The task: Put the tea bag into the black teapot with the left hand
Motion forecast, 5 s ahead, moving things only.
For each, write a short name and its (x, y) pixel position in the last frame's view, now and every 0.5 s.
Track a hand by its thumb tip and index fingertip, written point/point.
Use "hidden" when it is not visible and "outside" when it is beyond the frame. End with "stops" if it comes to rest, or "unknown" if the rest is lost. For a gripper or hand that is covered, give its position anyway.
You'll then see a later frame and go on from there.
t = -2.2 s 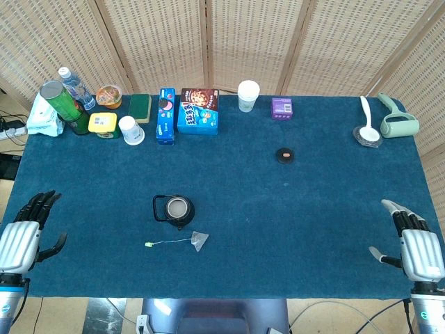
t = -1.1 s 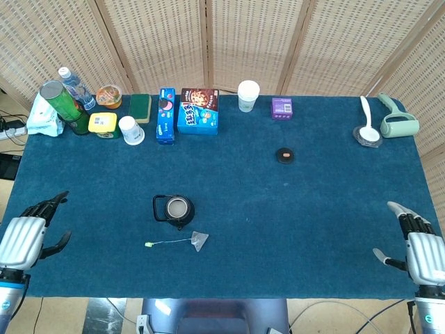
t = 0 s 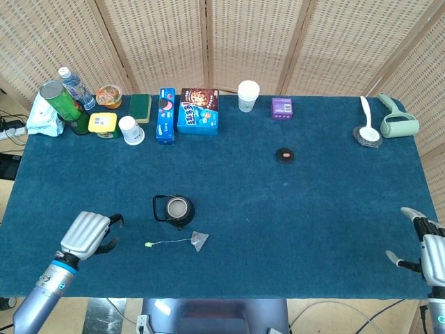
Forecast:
left robot hand: (118, 239)/(122, 225) (131, 244)/(134, 232) (143, 246)/(146, 237) (148, 246)/(151, 240) (148, 246)/(151, 241) (149, 247)/(151, 242) stops
right robot hand: (387, 252)/(401, 208) (388, 253)/(403, 210) (390, 255)/(406, 212) (392, 255)/(408, 213) (393, 255)/(409, 213) (396, 256)/(413, 213) (398, 257)/(417, 215) (400, 259)/(419, 217) stops

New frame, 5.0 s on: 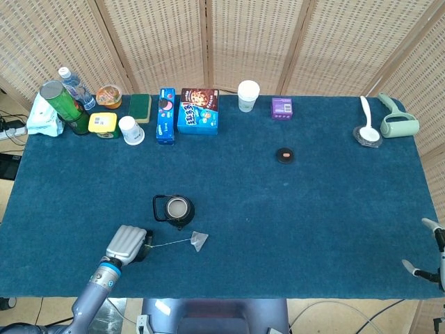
pyramid tea bag with string: (198, 241) (197, 241) (191, 240) (180, 236) (177, 226) (181, 203) (179, 205) (179, 205) (180, 206) hidden hidden
left robot hand: (149, 248)/(149, 245) (149, 243)/(149, 240) (157, 228)/(158, 224) (169, 214)/(170, 209) (170, 205)/(172, 200) (168, 201)/(170, 196) (160, 201)/(162, 197) (163, 202)/(165, 198) (185, 213)/(193, 203) (194, 221)/(211, 205) (182, 222)/(201, 207)
right robot hand: (403, 261)/(422, 219) (401, 260)/(421, 219) (397, 260)/(415, 218) (396, 261)/(414, 220) (396, 262)/(414, 221) (396, 262)/(414, 221) (394, 261)/(412, 220) (395, 260)/(412, 220) (399, 263)/(418, 223) (401, 266)/(420, 225) (398, 266)/(416, 226)

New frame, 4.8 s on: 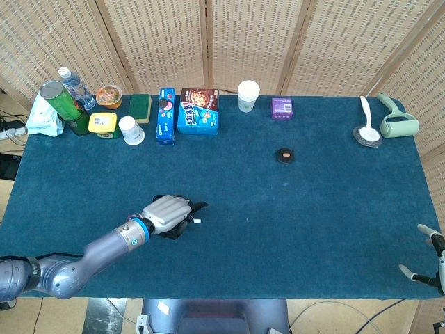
left robot hand: (188, 221)/(208, 205) (174, 224)/(191, 210) (154, 217)/(172, 200) (163, 217)/(179, 203) (163, 219)/(179, 206) (165, 217)/(181, 203) (163, 221)/(178, 208) (169, 219)/(184, 206) (158, 213)/(175, 196) (133, 205)/(145, 173) (66, 227)/(65, 192)
right robot hand: (399, 266)/(418, 225) (396, 266)/(413, 226) (391, 265)/(407, 225) (395, 266)/(411, 227) (397, 267)/(413, 228) (397, 266)/(414, 228) (398, 268)/(416, 229) (401, 269)/(419, 230) (399, 265)/(416, 225) (393, 257)/(408, 215) (376, 249)/(387, 206)

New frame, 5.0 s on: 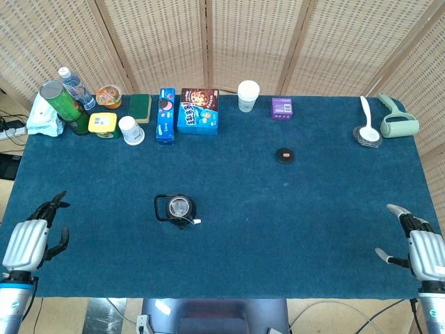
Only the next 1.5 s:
left robot hand: (66, 227)/(65, 192) (60, 234)/(58, 198) (66, 232)/(65, 197) (67, 232)/(67, 196)

